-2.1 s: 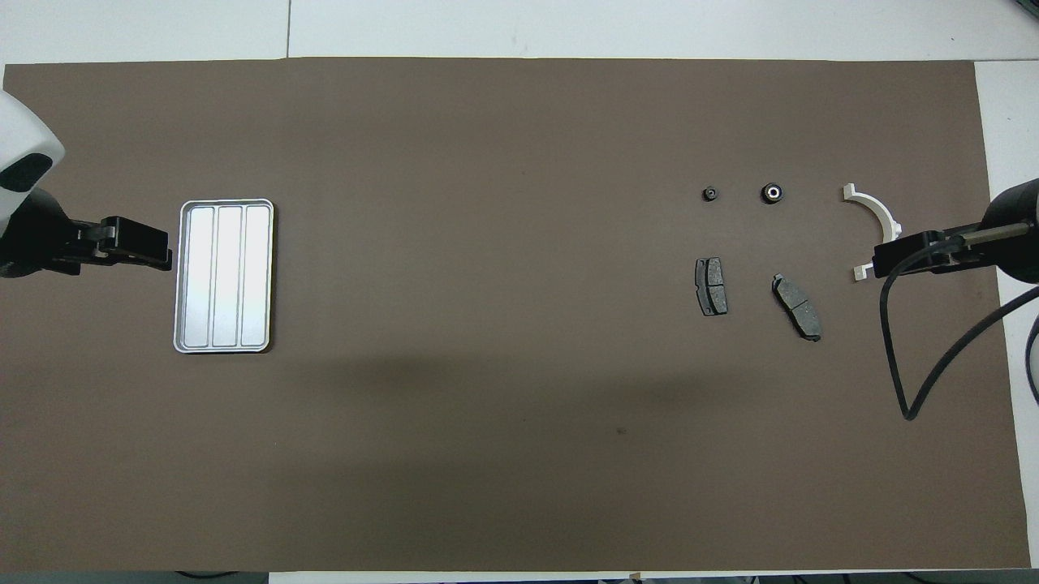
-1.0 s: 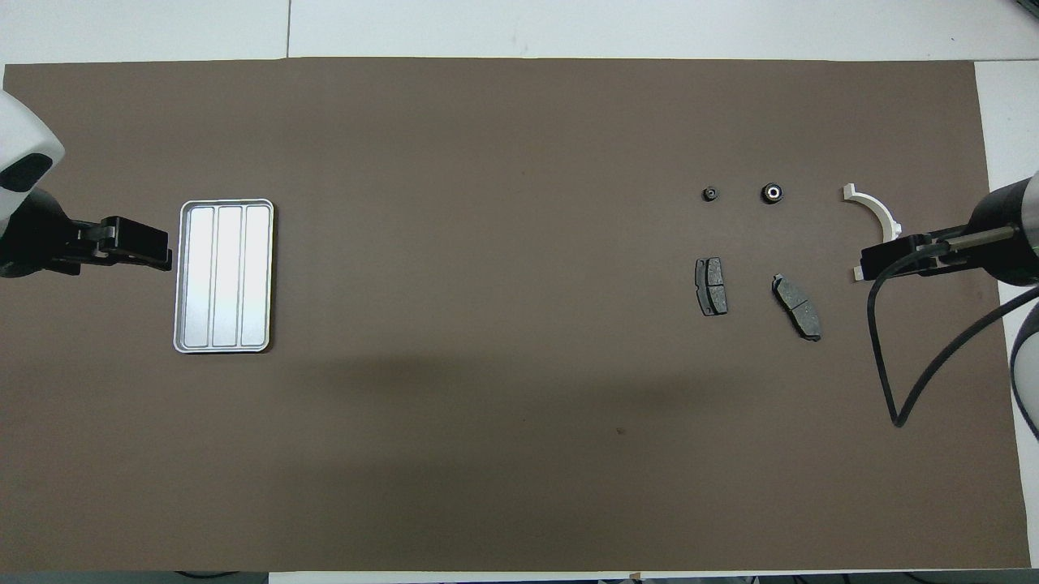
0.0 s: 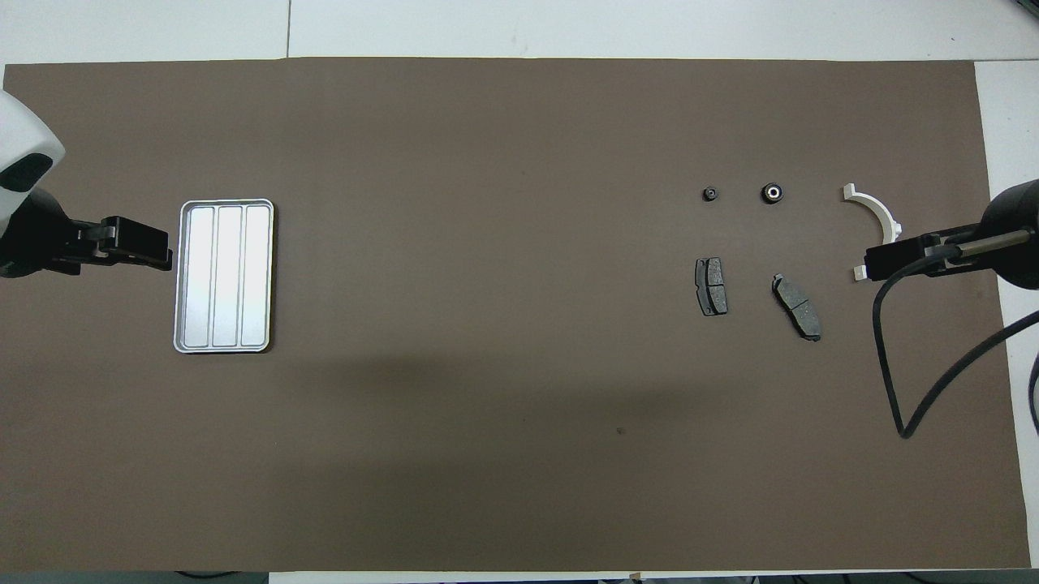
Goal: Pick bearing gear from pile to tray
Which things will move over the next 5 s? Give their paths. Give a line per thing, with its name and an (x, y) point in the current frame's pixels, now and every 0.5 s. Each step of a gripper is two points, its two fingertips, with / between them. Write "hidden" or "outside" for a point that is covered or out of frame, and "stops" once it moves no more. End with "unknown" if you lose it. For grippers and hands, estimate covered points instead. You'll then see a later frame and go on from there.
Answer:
robot's right gripper: (969, 252)/(874, 266) (954, 261)/(862, 275) (852, 255)/(775, 261) (778, 230)/(715, 229) (751, 218)/(694, 216) (743, 212)/(688, 207) (739, 205)/(689, 199) (732, 198)/(693, 192) (728, 198)/(710, 194) (727, 197)/(713, 195) (775, 201)/(758, 201)

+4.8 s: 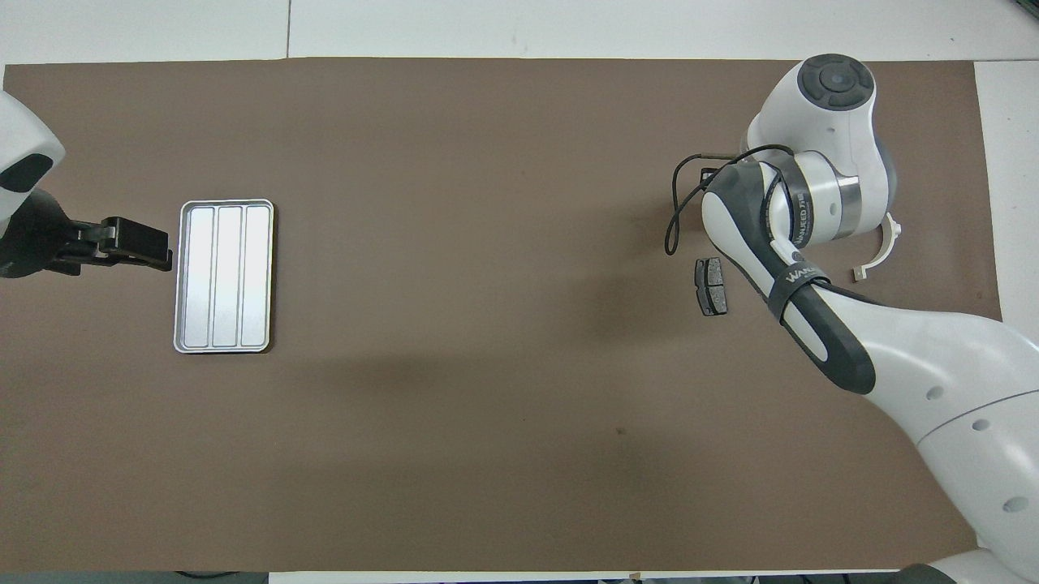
robot's left gripper: (161, 259)/(75, 264) (161, 259)/(75, 264) (161, 259)/(75, 264) (161, 259)/(75, 264) (161, 259)/(75, 264) (161, 259)/(75, 264) (161, 259)/(75, 264) (161, 259)/(74, 264) (168, 258)/(81, 263) (362, 236)/(291, 255) (485, 272)/(430, 294)
robot's right gripper: (737, 205)/(722, 203) (800, 215)/(779, 215) (618, 299)/(596, 292) (481, 330)/(465, 320) (467, 327)/(454, 318) (467, 323)/(455, 315) (476, 327)/(448, 308) (536, 286)/(482, 256) (742, 193)/(668, 190) (860, 177)/(791, 178) (828, 187)/(768, 187)

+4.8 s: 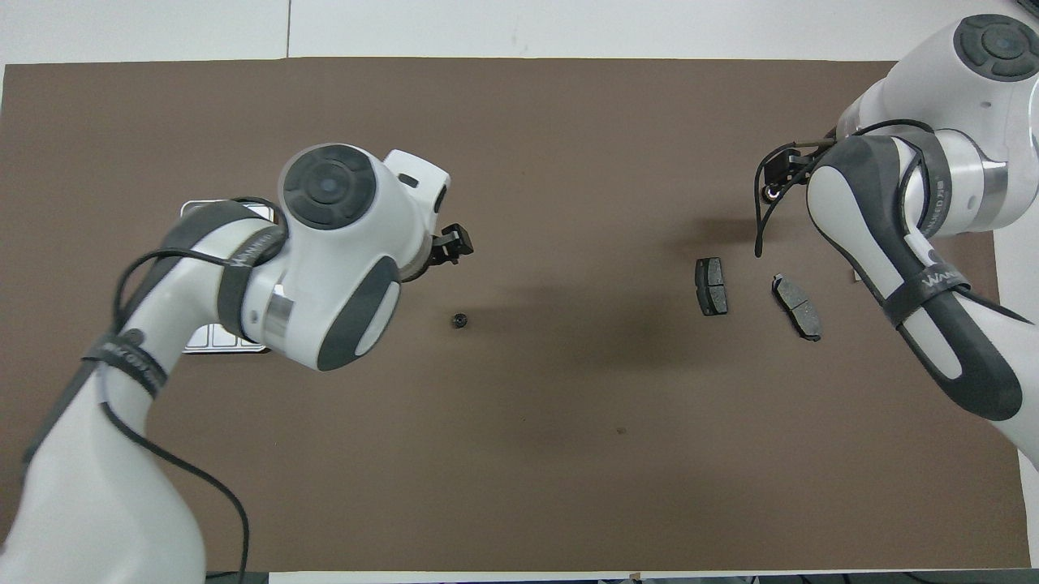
robot's left gripper: (449, 255)/(389, 276) (476, 290)/(428, 310) (473, 292)/(430, 310) (476, 295)/(436, 314) (473, 300)/(436, 318) (476, 305)/(444, 321) (471, 311)/(458, 317) (398, 294)/(384, 300) (244, 282)/(228, 284) (221, 295)/(206, 296) (227, 304)/(213, 305)
robot's right gripper: (835, 187)/(773, 187) (811, 191)/(755, 189) (799, 194)/(745, 192) (786, 194)/(752, 193) (780, 194)/(760, 193) (783, 202)/(762, 201) (835, 207)/(810, 208) (867, 239)/(835, 241) (809, 262)/(777, 260) (606, 325)/(578, 313) (496, 342)/(475, 330)

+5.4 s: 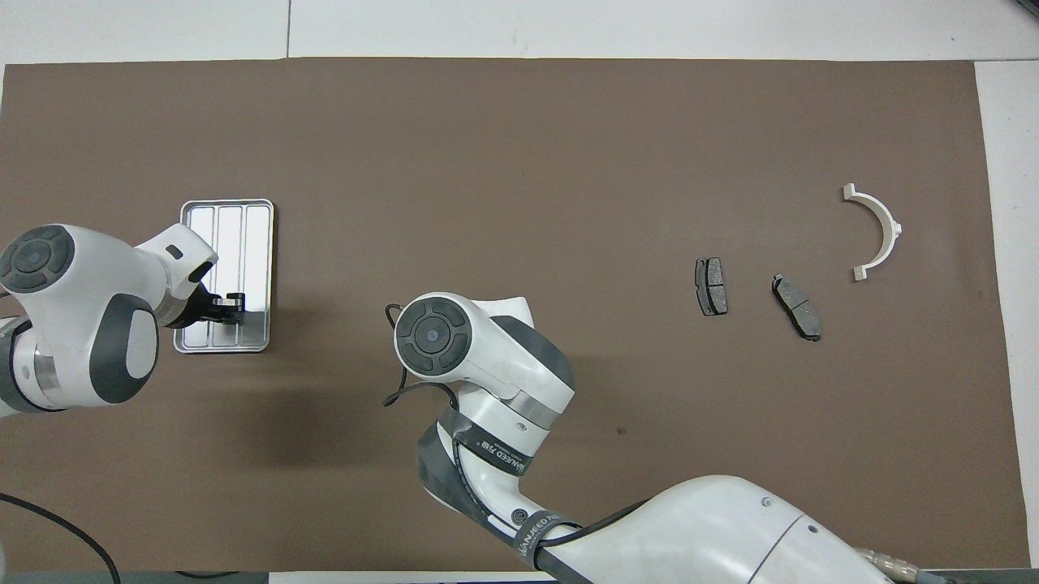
robot's left gripper: (233, 311)/(219, 313) (246, 297)/(194, 302) (275, 274)/(218, 285) (337, 278)/(280, 292) (442, 294)/(388, 318) (486, 302)/(436, 327) (495, 317)/(450, 340) (495, 324)/(454, 345) (483, 329)/(464, 338) (380, 290)/(360, 298) (249, 242)/(227, 248)
robot's right gripper: (486, 347)/(468, 336) (485, 344)/(467, 333) (498, 350)/(456, 323) (546, 294)/(495, 262) (599, 263)/(543, 239) (652, 232)/(591, 219) (771, 211)/(701, 213) (903, 223)/(823, 235) (972, 269)/(880, 281) (961, 278)/(873, 287) (961, 274)/(873, 284)

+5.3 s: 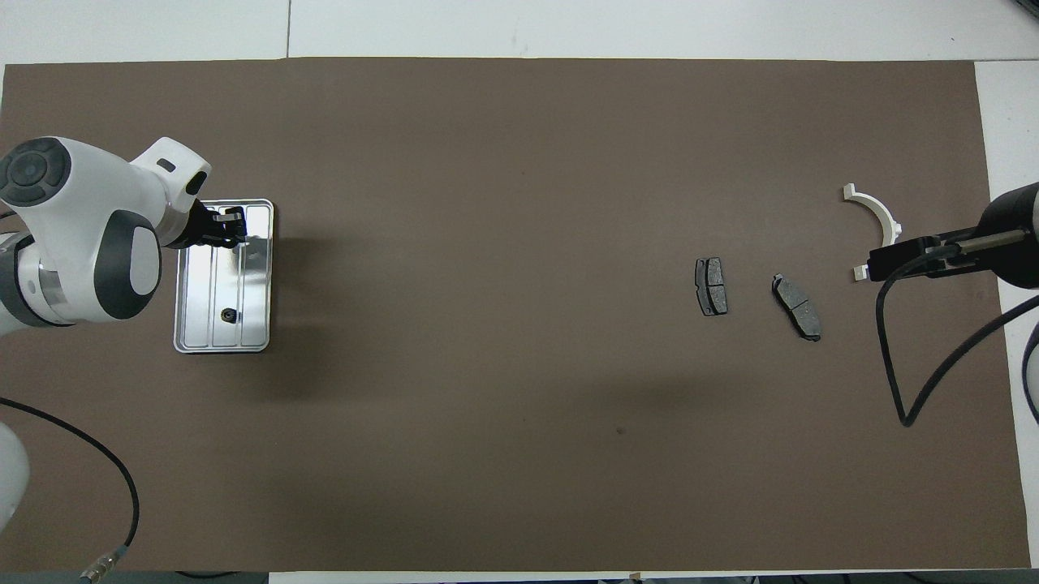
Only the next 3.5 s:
robot's left gripper: (237, 233)/(216, 237) (238, 236)/(218, 240) (233, 241)/(213, 245) (238, 231)/(188, 241) (140, 233)/(63, 248) (134, 237)/(54, 252) (120, 257)/(36, 273) (122, 258)/(38, 274)

